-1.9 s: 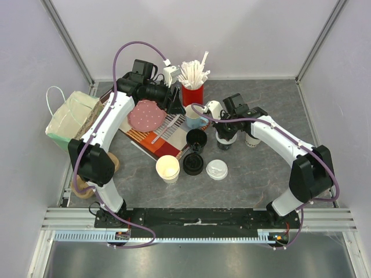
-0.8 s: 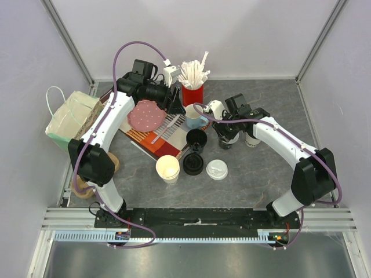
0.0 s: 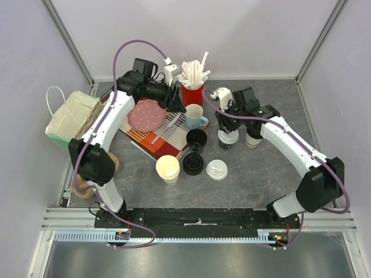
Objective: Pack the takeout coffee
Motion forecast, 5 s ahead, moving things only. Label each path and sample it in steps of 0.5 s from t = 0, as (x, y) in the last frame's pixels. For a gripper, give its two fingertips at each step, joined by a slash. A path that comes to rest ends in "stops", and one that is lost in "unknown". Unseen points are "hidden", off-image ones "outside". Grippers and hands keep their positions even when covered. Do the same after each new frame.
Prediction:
robot's left gripper: (181, 106)/(186, 111) (210, 123)/(210, 123) (221, 127)/(221, 127) (217, 124)/(221, 125) (217, 127)/(221, 128) (217, 127)/(221, 128) (217, 127)/(221, 128) (217, 127)/(221, 128) (223, 122)/(223, 122) (228, 126)/(228, 126) (226, 130)/(226, 130)
robot's right gripper: (220, 128)/(225, 123) (231, 131)/(231, 131) (228, 126)/(228, 126) (224, 135)/(229, 132) (221, 139)/(224, 135) (224, 139)/(225, 137) (224, 137)/(224, 137) (223, 138)/(224, 136) (232, 126)/(232, 126) (231, 126)/(231, 126) (231, 129)/(231, 129)

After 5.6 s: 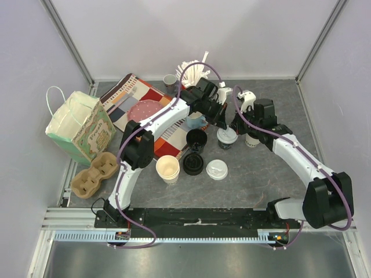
robot's left gripper: (226, 129)/(226, 129) (224, 134)/(224, 134) (227, 126)/(227, 126) (225, 137)/(225, 137) (229, 125)/(229, 125) (223, 133)/(223, 133) (225, 128)/(225, 128) (223, 130)/(223, 130) (213, 108)/(220, 114) (146, 100)/(160, 111) (111, 162)/(118, 165)
robot's right gripper: (230, 125)/(230, 125) (230, 134)/(230, 134) (229, 126)/(229, 126) (230, 135)/(230, 135) (230, 122)/(230, 122) (229, 131)/(229, 131) (229, 127)/(229, 127) (229, 130)/(229, 130) (225, 121)/(233, 118) (209, 130)/(221, 119) (200, 138)/(210, 124)

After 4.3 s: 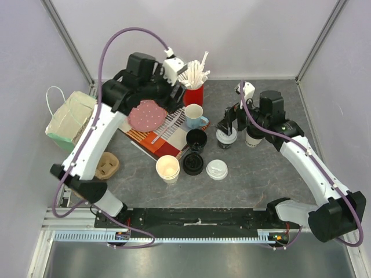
brown cardboard cup carrier: (96, 175) (96, 175) (95, 174) (95, 172) (95, 172) (94, 171) (94, 171) (94, 170) (94, 166) (94, 158) (93, 150)
robot's left gripper: (170, 91)/(183, 104) (117, 143)/(126, 148) (106, 179)/(111, 182) (106, 173)/(110, 175) (102, 166)/(109, 172) (103, 170)/(107, 175) (104, 171)/(105, 174) (105, 172)/(105, 172) (104, 164)/(104, 164) (103, 157)/(103, 157) (105, 148)/(105, 148)
robot's right gripper: (216, 125)/(229, 115) (203, 137)/(213, 124) (197, 138)/(207, 124) (192, 144)/(202, 130) (192, 146)/(202, 132) (192, 147)/(202, 133) (192, 148)/(201, 133) (191, 149)/(201, 134) (190, 149)/(200, 134) (190, 149)/(199, 134) (187, 140)/(199, 126)

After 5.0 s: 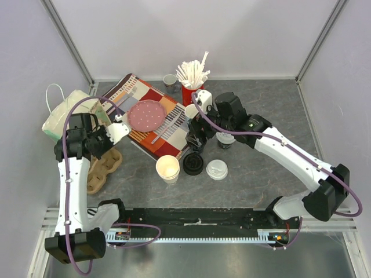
brown cardboard cup carrier: (93, 149) (104, 129) (118, 116) (133, 110) (144, 106) (147, 106) (150, 107) (149, 106) (151, 105) (165, 90) (195, 73)
robot's left gripper: (106, 147)/(106, 147) (109, 130)/(109, 130) (136, 122)/(136, 122) (154, 119)/(154, 119) (154, 118)/(154, 118) (156, 119)/(156, 119) (158, 119)/(158, 119) (157, 118)/(157, 118) (159, 117)/(158, 119) (160, 114)/(158, 120) (162, 111)/(158, 120)
robot's right gripper: (186, 138)/(199, 124) (186, 121)/(202, 111) (184, 94)/(201, 84) (166, 89)/(184, 86) (154, 107)/(169, 103) (142, 106)/(163, 101) (139, 109)/(159, 103) (143, 107)/(156, 103) (146, 105)/(156, 102) (159, 91)/(169, 90) (182, 74)/(192, 74)

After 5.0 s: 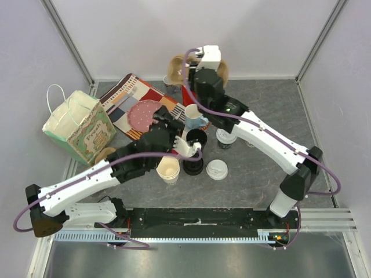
brown cardboard cup carrier: (198, 71) (217, 75) (236, 78) (239, 80) (239, 82) (242, 81) (243, 82) (250, 83) (258, 85) (263, 85) (266, 85)
stack of white paper cups: (168, 170) (168, 170) (168, 170) (162, 168) (133, 152) (129, 148) stops
open black paper cup: (197, 141) (197, 141) (197, 141) (197, 141) (197, 141) (197, 141) (197, 141) (197, 141) (197, 141) (197, 140) (201, 132)
robot's left gripper: (164, 107)/(163, 120) (155, 141)/(160, 156) (155, 153)/(163, 166) (159, 160)/(159, 160) (127, 147)/(127, 147) (120, 139)/(127, 145) (116, 119)/(127, 129) (168, 128)/(174, 141) (186, 120)/(195, 130) (191, 130)/(194, 133) (197, 126)/(197, 126)
robot's right gripper: (194, 71)/(204, 71) (230, 71)/(240, 72) (232, 79)/(242, 80) (236, 81)/(246, 82) (236, 83)/(246, 83) (238, 82)/(248, 83) (238, 83)/(248, 84) (246, 85)/(256, 86) (255, 86)/(265, 88) (260, 86)/(270, 87) (262, 86)/(272, 88)

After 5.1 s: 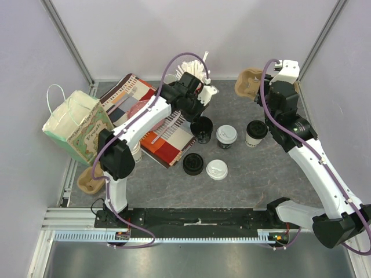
brown cardboard cup carrier: (267, 85) (272, 89) (282, 93) (282, 94) (281, 94) (279, 94) (277, 94) (277, 95) (279, 96) stops
open black paper cup: (202, 129) (216, 103) (223, 107) (223, 114) stops
black cup lid: (193, 164) (193, 164) (193, 164) (193, 164) (193, 164) (193, 164) (193, 164) (195, 162) (201, 154) (207, 145) (209, 144)
robot's left gripper: (198, 121)/(198, 121) (213, 91)/(213, 91) (219, 102)/(219, 102) (218, 108)/(218, 108) (214, 109)/(220, 114) (213, 97)/(222, 105) (210, 120)/(212, 126) (179, 179)/(179, 182) (185, 177)/(185, 180) (200, 156)/(200, 158) (198, 171)/(197, 173)
robot's right gripper: (262, 86)/(272, 88) (270, 90)/(281, 92) (277, 93)/(287, 96) (277, 94)/(287, 96) (276, 94)/(286, 96) (274, 94)/(285, 96) (273, 94)/(283, 96) (273, 95)/(283, 97) (275, 95)/(285, 98) stops

